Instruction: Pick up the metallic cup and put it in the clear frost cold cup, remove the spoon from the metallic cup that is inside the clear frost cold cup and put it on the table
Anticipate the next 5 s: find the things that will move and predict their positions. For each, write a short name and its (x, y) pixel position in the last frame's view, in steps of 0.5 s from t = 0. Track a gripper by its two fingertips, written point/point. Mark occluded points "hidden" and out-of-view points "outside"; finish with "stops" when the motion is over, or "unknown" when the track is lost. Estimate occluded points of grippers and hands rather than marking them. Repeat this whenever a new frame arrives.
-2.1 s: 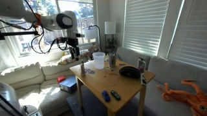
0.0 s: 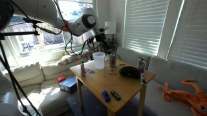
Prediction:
metallic cup: (112, 60) (112, 60) (112, 61) (112, 61) (112, 61) (112, 56) (105, 45) (100, 47) (98, 54) (99, 60) (99, 62)
long metal spoon: (112, 59) (112, 59) (112, 59) (112, 60) (112, 60) (112, 54) (105, 44) (99, 46) (98, 52) (99, 59) (99, 61)
gripper: (110, 54)/(107, 52) (114, 56)/(111, 54) (114, 59)/(113, 57) (114, 59)/(112, 57) (114, 58)/(114, 58) (115, 52)/(115, 52) (108, 39)/(108, 39) (101, 43)/(100, 43) (100, 50)/(100, 50) (101, 57)/(101, 56) (102, 59)/(101, 58)

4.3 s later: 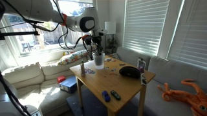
long metal spoon: (99, 57) (99, 60) (100, 61) (100, 60) (100, 60) (100, 60) (100, 60) (100, 60) (100, 59) (101, 57) (103, 50)
gripper: (101, 55)/(100, 55) (101, 58)/(101, 58) (102, 58)/(100, 56) (102, 56)/(99, 51) (101, 55)/(99, 51) (100, 54)/(100, 53) (101, 54)/(100, 51) (102, 54)/(101, 52) (102, 53)/(102, 53) (103, 49)/(102, 49) (103, 41)/(102, 41)

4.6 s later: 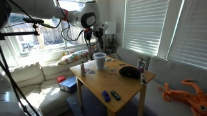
long metal spoon: (101, 56) (103, 49) (105, 47) (103, 60) (98, 72) (98, 73) (97, 75) (97, 78) stops
gripper: (102, 48)/(102, 48) (103, 39)/(103, 39) (106, 33)/(105, 33) (107, 49)/(107, 49) (103, 65)/(103, 65) (104, 67)/(105, 66) (105, 73)/(106, 72) (106, 76)/(106, 76) (106, 79)/(107, 76) (108, 75)/(109, 68) (107, 63)/(105, 57)

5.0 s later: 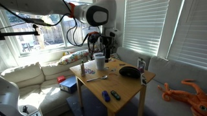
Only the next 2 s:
gripper: (107, 63)/(105, 57) (103, 49)/(100, 46) (100, 45)/(97, 43) stops

